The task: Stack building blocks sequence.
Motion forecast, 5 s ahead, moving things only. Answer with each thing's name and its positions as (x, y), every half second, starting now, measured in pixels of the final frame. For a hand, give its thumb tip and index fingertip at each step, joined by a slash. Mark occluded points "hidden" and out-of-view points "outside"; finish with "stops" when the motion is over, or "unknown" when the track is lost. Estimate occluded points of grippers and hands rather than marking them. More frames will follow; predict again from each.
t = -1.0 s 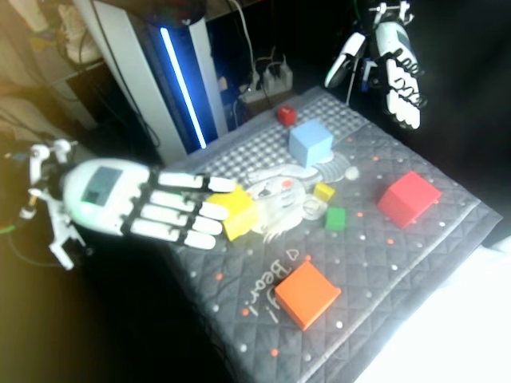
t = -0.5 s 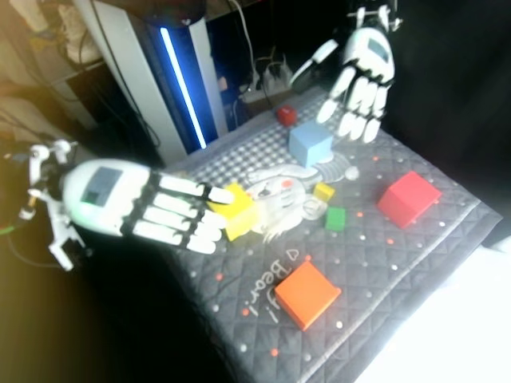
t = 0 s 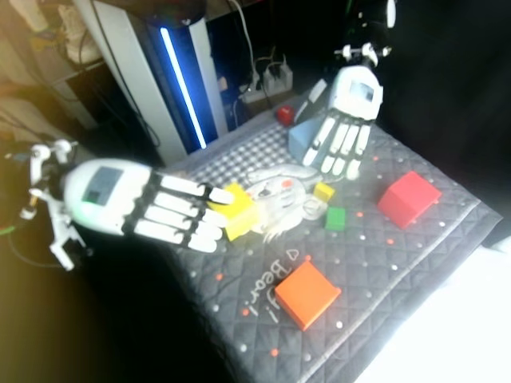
light blue cube: (311, 143) (326, 136) (414, 136) (432, 161) (426, 171) (426, 177) stops
large yellow cube: (234, 211) (234, 211) (234, 211) (234, 211) (234, 211) (234, 211) (234, 211) (234, 211) (234, 211) (261, 222) (301, 253)
left robot hand: (174, 191)/(233, 198) (172, 192)/(231, 202) (174, 193)/(233, 203) (175, 194)/(233, 204) (176, 194)/(234, 204) (176, 194)/(233, 204) (182, 194)/(242, 201) (199, 196)/(261, 198) (210, 199)/(271, 202) (234, 213)/(301, 223) (272, 239)/(358, 267)
right robot hand: (295, 120)/(306, 165) (315, 117)/(323, 159) (390, 121)/(428, 161) (405, 147)/(454, 184) (401, 156)/(454, 196) (392, 158)/(466, 202) (372, 142)/(460, 179) (351, 113)/(437, 131) (335, 97)/(418, 103) (335, 99)/(414, 109) (331, 100)/(409, 114)

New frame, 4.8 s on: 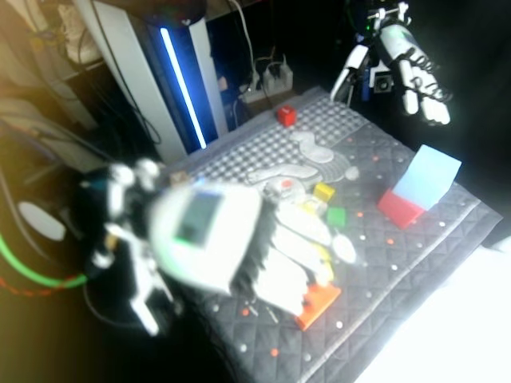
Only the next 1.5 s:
large yellow cube: (297, 246) (307, 263) (315, 278) (318, 281)
left robot hand: (267, 233)/(353, 259) (278, 249)/(364, 278) (285, 259)/(380, 283) (279, 249)/(404, 246)

